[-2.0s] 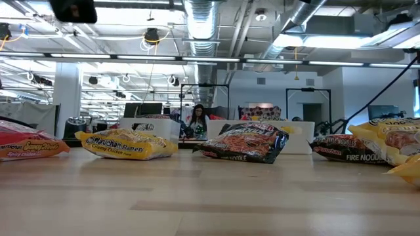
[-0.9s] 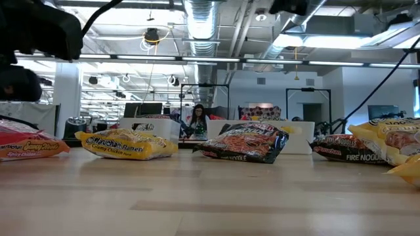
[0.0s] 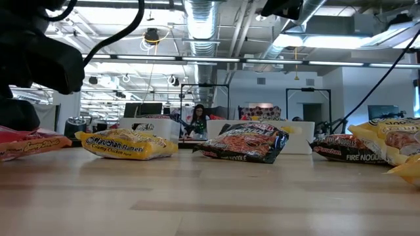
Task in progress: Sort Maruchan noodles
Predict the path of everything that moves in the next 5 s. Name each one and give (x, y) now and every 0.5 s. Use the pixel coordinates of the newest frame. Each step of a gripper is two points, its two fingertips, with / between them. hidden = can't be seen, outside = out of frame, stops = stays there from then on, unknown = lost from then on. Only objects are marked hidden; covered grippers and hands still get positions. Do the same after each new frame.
red-orange Saucy Noods packet: (0, 139) (0, 134) (0, 130) (43, 147) (73, 145) (87, 144) stops
robot's left gripper: outside outside outside (84, 106)/(84, 106) (123, 112)/(123, 112) (133, 114)/(133, 114) (132, 113)/(132, 113) (131, 113)/(131, 113) (130, 112)/(130, 112) (132, 113)/(132, 113) (137, 111)/(137, 111)
robot's right gripper: outside/(264, 17) outside/(264, 17) outside/(263, 18) outside outside outside/(316, 4) outside/(251, 31) (207, 34)/(214, 69) (190, 96)/(204, 122) (181, 104)/(196, 130) (166, 117)/(183, 145)

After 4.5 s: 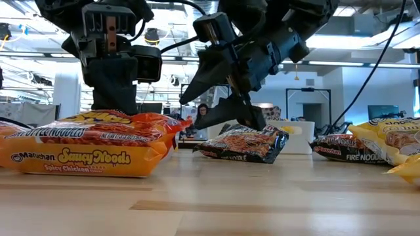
red-orange Saucy Noods packet: (84, 144) (87, 144) (96, 143) (118, 141) (158, 128) (211, 108) (237, 87) (241, 88) (238, 104) (231, 118) (230, 124)
robot's left gripper: (132, 113)/(132, 113) (137, 111)/(137, 111) (150, 109)/(150, 109) (153, 106)/(153, 106) (167, 92)/(167, 92) (197, 57)/(197, 57) (210, 43)/(210, 43) (208, 53)/(208, 53) (206, 59)/(206, 59) (204, 62)/(204, 62) (202, 66)/(202, 66)
robot's right gripper: (181, 104)/(196, 130) (166, 117)/(183, 145) (162, 117)/(178, 142) (177, 150)/(179, 152) (190, 109)/(190, 110) (226, 64)/(226, 64) (241, 53)/(241, 53) (247, 61)/(247, 62) (240, 81)/(240, 82) (231, 95)/(231, 95) (235, 109)/(237, 110)

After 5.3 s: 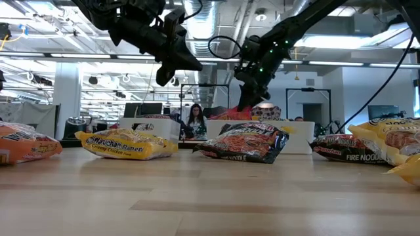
red-orange Saucy Noods packet: (231, 125) (236, 127) (236, 127) (238, 129) (240, 132) stops
robot's left gripper: (201, 67)/(201, 67) (200, 69)/(200, 69) (200, 68)/(200, 68) (200, 69)/(200, 69) (198, 73)/(198, 73) (196, 73)/(196, 73) (187, 54)/(187, 54) (175, 61)/(175, 61) stops
robot's right gripper: (237, 109)/(241, 111) (239, 91)/(244, 97) (237, 104)/(243, 110) (243, 122)/(248, 124) (234, 120)/(239, 121) (242, 99)/(246, 102) (265, 82)/(268, 87) (299, 50)/(301, 57) (397, 47)/(404, 51) (416, 72)/outside (412, 106)/(403, 114)

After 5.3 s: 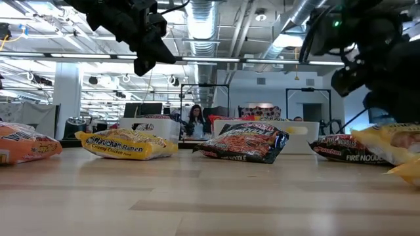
yellow Maruchan ramen packet: (404, 143) (401, 138) (397, 133) (364, 107) (317, 85) (289, 88) (282, 112) (281, 123) (281, 133) stops
robot's left gripper: (174, 60)/(174, 60) (174, 61)/(174, 61) (174, 61)/(174, 61) (174, 61)/(174, 61) (175, 64)/(175, 64) (175, 63)/(175, 63) (175, 63)/(175, 63) (175, 63)/(175, 63) (171, 67)/(171, 67) (170, 59)/(170, 59) (160, 38)/(160, 31)
robot's right gripper: outside/(414, 136) outside (415, 137)/(415, 138) (371, 94)/(371, 94) (307, 71)/(307, 71) (287, 74)/(287, 74) (282, 102)/(282, 102) (281, 119)/(281, 118) (277, 104)/(278, 102) (276, 92)/(277, 95) (277, 86)/(276, 89)

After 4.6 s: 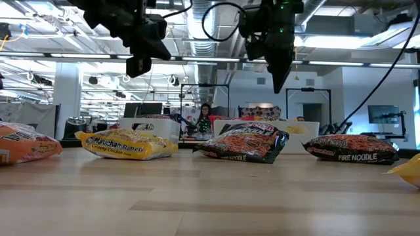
red-orange Saucy Noods packet: (10, 143) (10, 143) (10, 143) (10, 143) (10, 143) (10, 143) (10, 143) (10, 143) (10, 143) (15, 140) (19, 135)
robot's left gripper: (169, 55)/(169, 55) (157, 36)/(158, 25) (92, 47)/(102, 25) (2, 37)/(16, 19) outside outside outside outside outside outside outside
robot's right gripper: (276, 91)/(276, 93) (278, 86)/(277, 89) (282, 85)/(281, 88) (282, 85)/(280, 88) (279, 83)/(278, 87) (282, 79)/(282, 83) (292, 71)/(289, 77) stops

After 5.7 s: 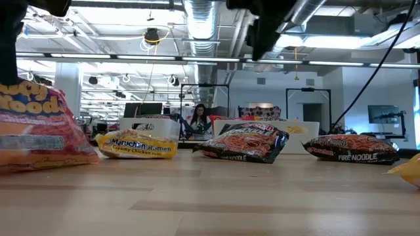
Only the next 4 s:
red-orange Saucy Noods packet: (25, 128) (28, 129) (55, 128) (76, 127) (91, 128) (101, 129) (112, 131) (120, 138) (122, 142)
robot's left gripper: (8, 81)/(8, 81) (9, 86)/(9, 86) (49, 94)/(49, 94) (75, 96)/(75, 96) (89, 94)/(89, 94) (95, 95)/(95, 95) (111, 97)/(111, 97) (119, 97)/(119, 97) (123, 100)/(123, 100)
robot's right gripper: (261, 47)/(256, 63) (229, 20)/(220, 38) (205, 49)/(194, 65) (174, 67)/(166, 81) (159, 89)/(156, 101) (146, 83)/(146, 96) (151, 88)/(148, 96) (165, 120)/(161, 128) (167, 116)/(164, 127)

